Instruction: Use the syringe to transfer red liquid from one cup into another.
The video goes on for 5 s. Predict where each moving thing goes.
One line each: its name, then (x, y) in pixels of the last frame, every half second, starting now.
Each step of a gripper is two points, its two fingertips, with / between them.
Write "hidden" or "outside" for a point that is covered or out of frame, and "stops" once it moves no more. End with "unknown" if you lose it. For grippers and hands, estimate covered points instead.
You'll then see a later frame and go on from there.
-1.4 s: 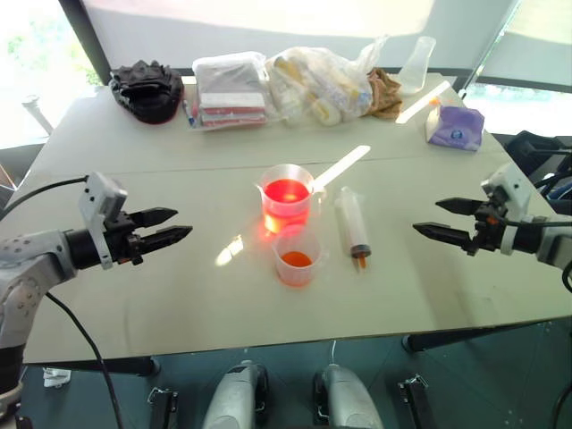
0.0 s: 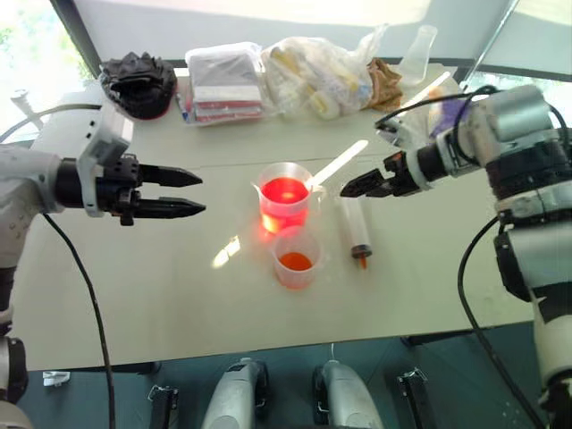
clear plastic syringe: (355, 227) (353, 224) (354, 221) (323, 83) (280, 105) (276, 125) (281, 133) (286, 138) (289, 141) stops
left gripper: (206, 208)/(203, 181) (210, 221)/(204, 194) (212, 219)/(203, 194) (200, 134)/(186, 107) (239, 74)/(227, 46) (263, 72)/(254, 41) (281, 81)/(274, 49) (291, 84)/(286, 60) (300, 84)/(296, 74) stops
right gripper: (340, 195)/(345, 189) (333, 215)/(338, 209) (336, 214)/(342, 208) (308, 74)/(324, 65) (265, 99)/(284, 87) (260, 122)/(280, 110) (265, 133)/(285, 120) (270, 138)/(290, 125) (274, 141)/(293, 127) (276, 145)/(295, 132) (277, 151)/(296, 137)

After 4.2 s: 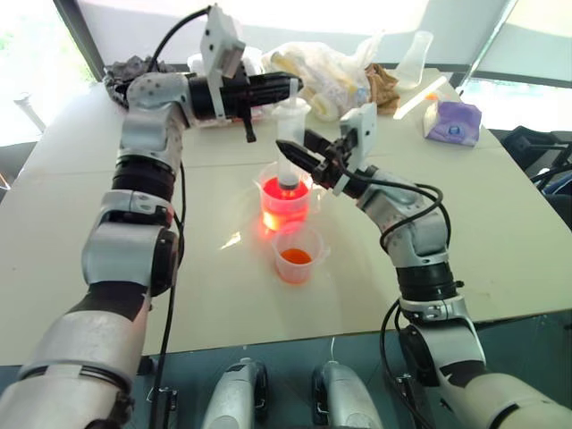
clear plastic syringe: (290, 142) (290, 142) (290, 141) (291, 128) (301, 99) (327, 81) (316, 150) (312, 155) (313, 163) (313, 172) (313, 182)
left gripper: (303, 86)/(299, 79) (302, 85)/(298, 75) (301, 84)/(297, 72) (266, 100)/(259, 82) (224, 123)/(214, 103) (231, 123)/(218, 105) (271, 70)/(263, 46) (322, 80)/(320, 53) (336, 96)/(337, 72) (339, 108)/(339, 101) (333, 127)/(334, 118)
right gripper: (276, 142)/(295, 129) (277, 147)/(295, 134) (277, 153)/(296, 139) (275, 139)/(295, 125) (284, 105)/(306, 93) (307, 82)/(335, 70) (297, 159)/(321, 149) (293, 166)/(317, 155) (294, 176)/(317, 163) (295, 182)/(318, 168) (296, 185)/(319, 171)

